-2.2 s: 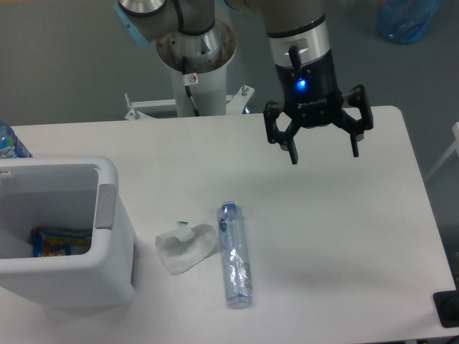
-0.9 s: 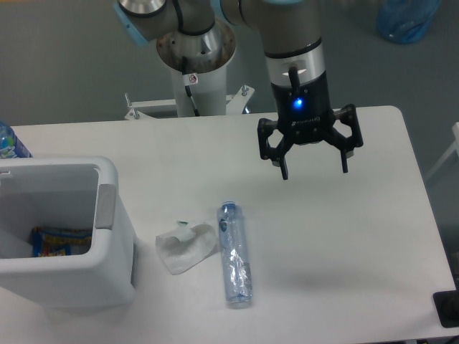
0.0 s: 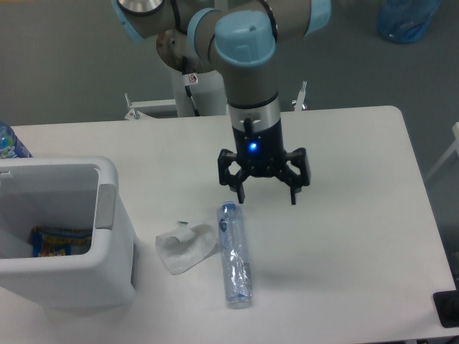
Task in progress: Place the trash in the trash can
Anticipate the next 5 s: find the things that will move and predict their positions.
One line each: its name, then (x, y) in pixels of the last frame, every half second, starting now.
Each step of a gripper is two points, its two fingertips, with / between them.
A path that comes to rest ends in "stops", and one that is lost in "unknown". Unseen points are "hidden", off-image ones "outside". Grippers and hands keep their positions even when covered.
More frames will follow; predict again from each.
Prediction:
crumpled white plastic wrapper: (186, 247) (186, 247) (186, 247) (186, 247) (186, 248) (187, 248) (189, 250) (194, 253) (196, 247) (218, 236) (212, 212)
gripper: (290, 202)/(242, 201) (256, 219)/(219, 203) (234, 237)/(208, 211) (207, 250)/(184, 221) (193, 252)/(170, 224) (188, 249)/(171, 230) (186, 245)/(176, 235) (182, 239)/(181, 238) (183, 234)/(182, 233) (199, 223)/(197, 222) (204, 196)/(202, 195)

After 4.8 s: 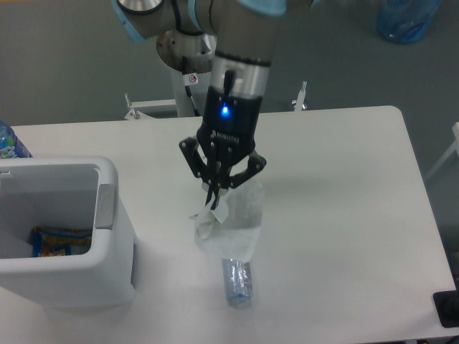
crumpled white plastic wrapper: (230, 219) (177, 197) (103, 199) (68, 221) (61, 249) (69, 248) stops
gripper: (217, 205)/(214, 204) (164, 180)/(161, 179) (87, 178)/(84, 177) (43, 189)/(37, 186) (57, 201)/(7, 171) (115, 203)/(57, 178) (205, 207)/(146, 198) (261, 233)/(207, 229) (289, 258)/(239, 259) (287, 282)/(242, 284) (273, 291)/(230, 292)

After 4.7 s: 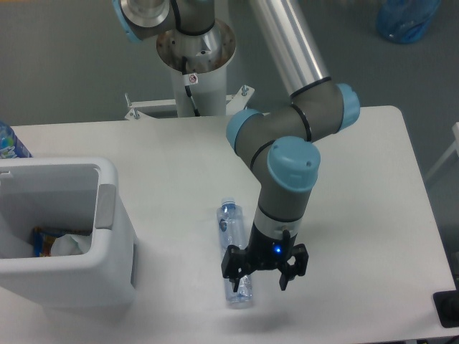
clear plastic bottle: (235, 254) (235, 254) (235, 254) (235, 254) (234, 254) (233, 255) (235, 256) (240, 270) (268, 276) (270, 252) (184, 230)
gripper: (281, 287)/(237, 288) (264, 293)/(221, 294) (263, 290)/(223, 292) (256, 289)/(216, 291) (252, 290)/(218, 291) (250, 290)/(225, 291) (250, 291)/(226, 292) (259, 311)/(233, 312) (296, 322)/(261, 323) (322, 282)/(279, 283) (236, 256)/(191, 254)

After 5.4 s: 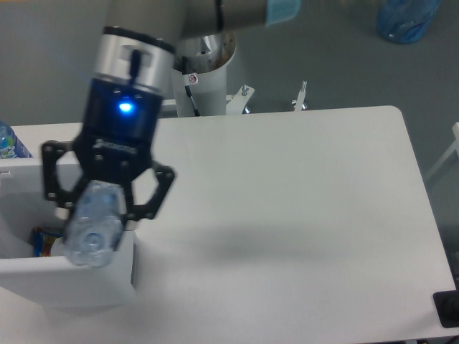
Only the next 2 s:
clear plastic bottle: (98, 211) (37, 225) (54, 225) (79, 234) (81, 251)
gripper: (118, 244)/(71, 236) (37, 259)/outside (50, 264)/outside (94, 260)/(18, 246) (253, 231)/(182, 238)

